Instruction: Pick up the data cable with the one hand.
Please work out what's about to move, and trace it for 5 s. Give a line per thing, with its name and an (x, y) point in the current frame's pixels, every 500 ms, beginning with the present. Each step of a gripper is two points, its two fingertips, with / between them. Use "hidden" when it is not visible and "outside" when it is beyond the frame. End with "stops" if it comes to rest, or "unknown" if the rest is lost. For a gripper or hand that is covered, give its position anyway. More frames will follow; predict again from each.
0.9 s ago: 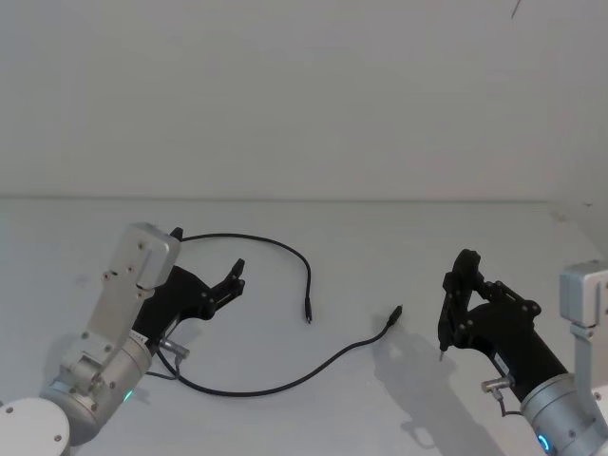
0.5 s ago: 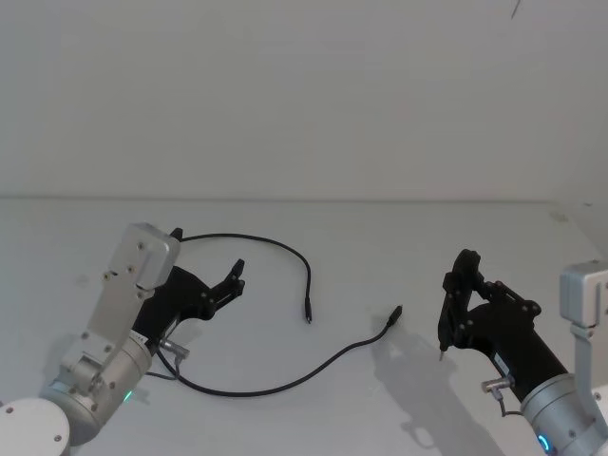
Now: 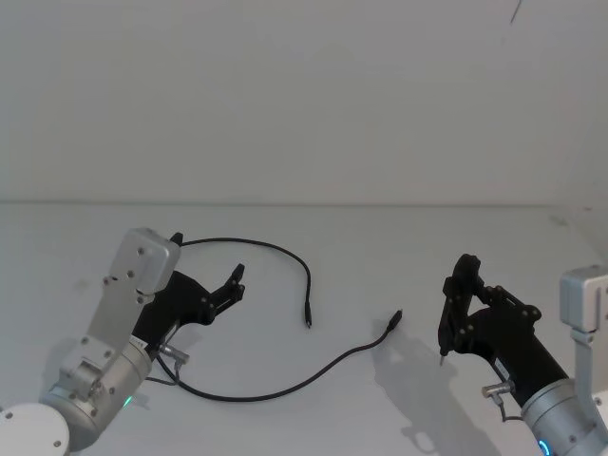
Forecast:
black data cable: (247, 323) (247, 323) (247, 323) (247, 323) (247, 323) (247, 323) (247, 323) (246, 322) (240, 319) (238, 313) (237, 306)
black screwdriver: (456, 303) (456, 303) (456, 303) (456, 303) (456, 303) (456, 303) (456, 303) (456, 303) (456, 303) (459, 295) (472, 251)
robot's left gripper: (181, 232)/(241, 265) (192, 247)/(247, 284) (224, 265)/(270, 311) (278, 279)/(320, 329) (294, 293)/(336, 340) (322, 305)/(363, 351) (324, 315)/(366, 359) (324, 326)/(355, 358) (331, 337)/(344, 350) (333, 342)/(336, 345) (339, 333)/(341, 336)
robot's right gripper: (450, 283)/(469, 278) (450, 283)/(469, 278) (450, 283)/(469, 278) (450, 283)/(469, 278) (450, 283)/(469, 278) (450, 283)/(469, 278) (450, 283)/(469, 278) (450, 283)/(469, 278) (450, 283)/(469, 278) (451, 282)/(469, 278) (470, 233)/(489, 228)

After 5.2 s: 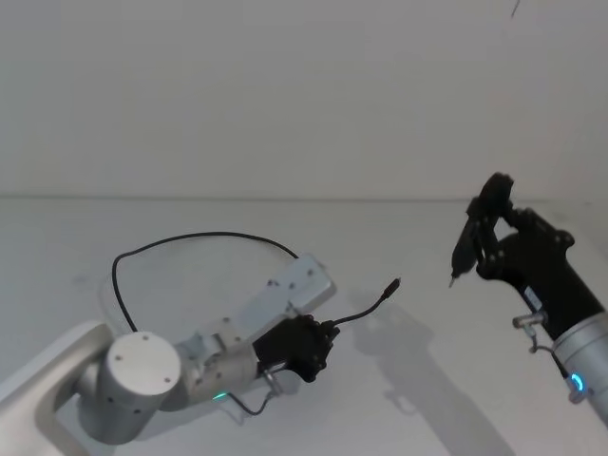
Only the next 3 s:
black screwdriver: (480, 224) (479, 178) (461, 182) (437, 197) (429, 204) (426, 208) (422, 213)
robot's left gripper: (335, 329)/(337, 332) (323, 324)/(325, 328) (319, 324)/(321, 328) stops
robot's right gripper: (476, 203)/(495, 198) (475, 158)/(494, 154) (459, 156)/(477, 153) (433, 174)/(450, 171) (419, 189)/(437, 186) stops

